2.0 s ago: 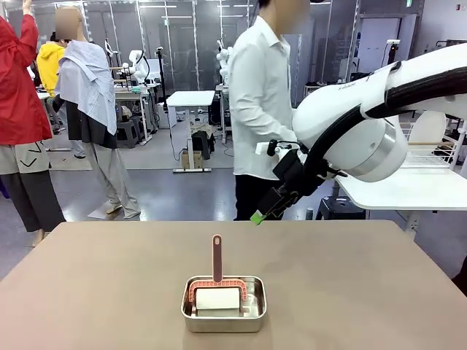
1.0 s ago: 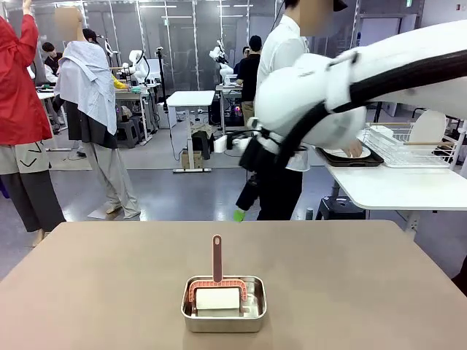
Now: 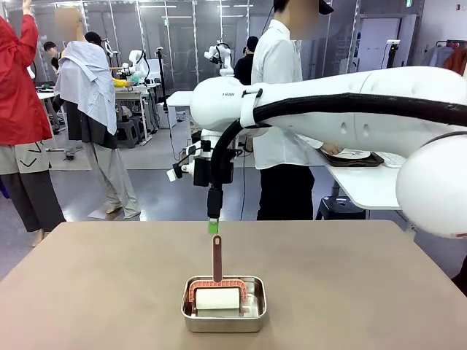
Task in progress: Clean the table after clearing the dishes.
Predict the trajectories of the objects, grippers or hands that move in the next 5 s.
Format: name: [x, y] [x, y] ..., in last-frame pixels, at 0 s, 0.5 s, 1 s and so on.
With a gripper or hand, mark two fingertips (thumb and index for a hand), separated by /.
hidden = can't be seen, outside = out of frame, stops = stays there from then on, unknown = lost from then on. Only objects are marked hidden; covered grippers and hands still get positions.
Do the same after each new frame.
pink lint roller: [217, 283] [217, 283] [217, 283] [217, 282] [217, 282] [226, 237] [288, 247] [298, 266] [299, 267] [292, 259] [290, 261]
dark gray cloth: hidden hidden hidden hidden [346, 102] [350, 119] hidden [345, 110] [342, 107] [346, 108] [345, 109]
human hand on the left: [340, 148]/[338, 154] outside outside outside [338, 99]/[343, 103] [346, 114]/[347, 120] outside [339, 104]/[342, 110] [341, 101]/[345, 106] [343, 104]/[345, 109] [345, 106]/[347, 111]
robot's right gripper: [215, 224]/[212, 233] [216, 243]/[213, 250] [219, 258]/[217, 262] [217, 264]/[216, 267] [217, 264]/[216, 265] [234, 215]/[231, 217] [307, 241]/[301, 239] [313, 257]/[308, 253] [315, 259]/[310, 255] [306, 243]/[301, 238] [302, 251]/[297, 247]

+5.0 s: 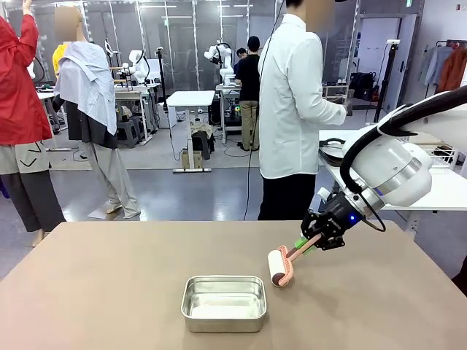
pink lint roller: [290, 261] [300, 265] [339, 265] [367, 265] [421, 267] [428, 266] [437, 257] [437, 257] [437, 257] [437, 257] [406, 233]
dark gray cloth: [345, 109] [331, 120] [325, 125] hidden [332, 121] [341, 119] [341, 109] [336, 109] [336, 105] [339, 113] [336, 102]
human hand on the left: [345, 106]/[347, 111] [383, 107]/[387, 112] [379, 124]/[379, 131] [337, 148]/[331, 152] [341, 146]/[334, 151] [342, 117]/[343, 124] [339, 109]/[341, 115] [334, 110]/[336, 116] [339, 106]/[341, 112] [336, 112]/[338, 117] [349, 106]/[352, 110]
robot's right gripper: [302, 251]/[297, 247] [314, 256]/[309, 252] [354, 256]/[349, 253] [385, 252]/[378, 250] [429, 250]/[420, 249] [434, 249]/[426, 248] [444, 239]/[435, 239] [445, 240]/[435, 240] [444, 239]/[435, 239] [444, 239]/[435, 239] [414, 210]/[406, 212]

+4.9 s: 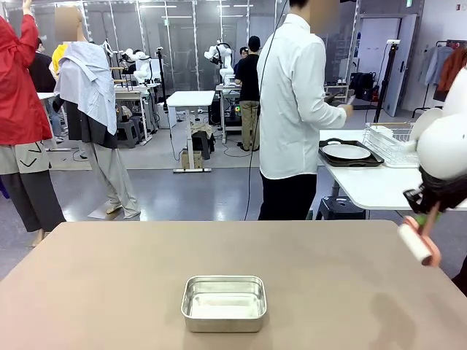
pink lint roller: [422, 237] [341, 217] [252, 236] [251, 237] [245, 251] [229, 267] [228, 277] stops
human hand on the left: [349, 106]/[352, 110] outside outside outside outside [367, 152]/[363, 157] outside outside outside outside outside
robot's right gripper: [428, 220]/[420, 221] [341, 200]/[335, 204] [254, 218]/[251, 226] [250, 221]/[248, 228] [247, 232]/[246, 239] [224, 249]/[223, 256] [222, 259]/[222, 264] [227, 265]/[227, 270] [229, 254]/[228, 270] [229, 240]/[227, 261] [230, 234]/[228, 256]

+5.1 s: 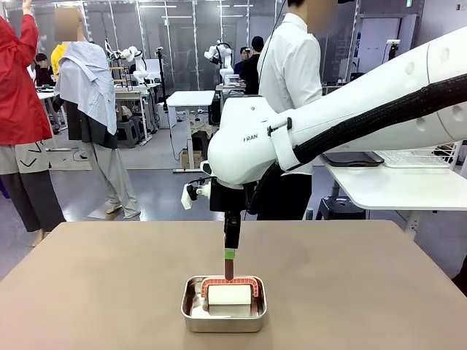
human hand on the left: outside outside outside [382, 144]/[384, 151] [276, 176]/[279, 183] [301, 170]/[299, 176] [301, 170]/[300, 175] [296, 171]/[294, 177] [270, 178]/[267, 184] [230, 188]/[228, 195] [190, 199]/[188, 206]
human hand on the right: outside outside outside outside [320, 134]/[326, 134] [311, 139]/[315, 139] outside [303, 163]/[304, 168] [294, 172]/[296, 178] [280, 186]/[282, 193] [266, 201]/[269, 209]
robot's right gripper: [230, 235]/[228, 257] [230, 235]/[228, 258] [230, 235]/[228, 258] [251, 210]/[240, 222] [330, 199]/[319, 182] [417, 226]/[415, 192] [459, 237]/outside [452, 239]/[464, 204] stops

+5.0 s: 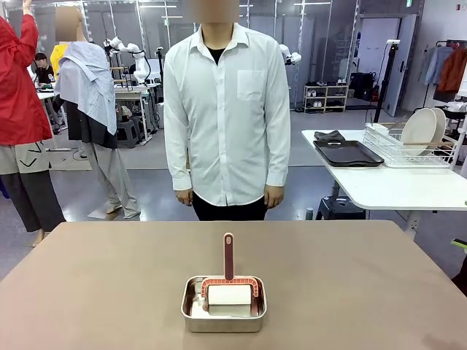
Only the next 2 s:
human hand on the left: [190, 199]/[188, 206] [177, 208]/[174, 216] [164, 217]/[160, 226] [166, 219]/[162, 228] [166, 221]/[162, 229]
human hand on the right: [266, 201]/[269, 209] [262, 209]/[264, 217] [257, 217]/[260, 226] [249, 219]/[252, 228] [250, 221]/[253, 229]

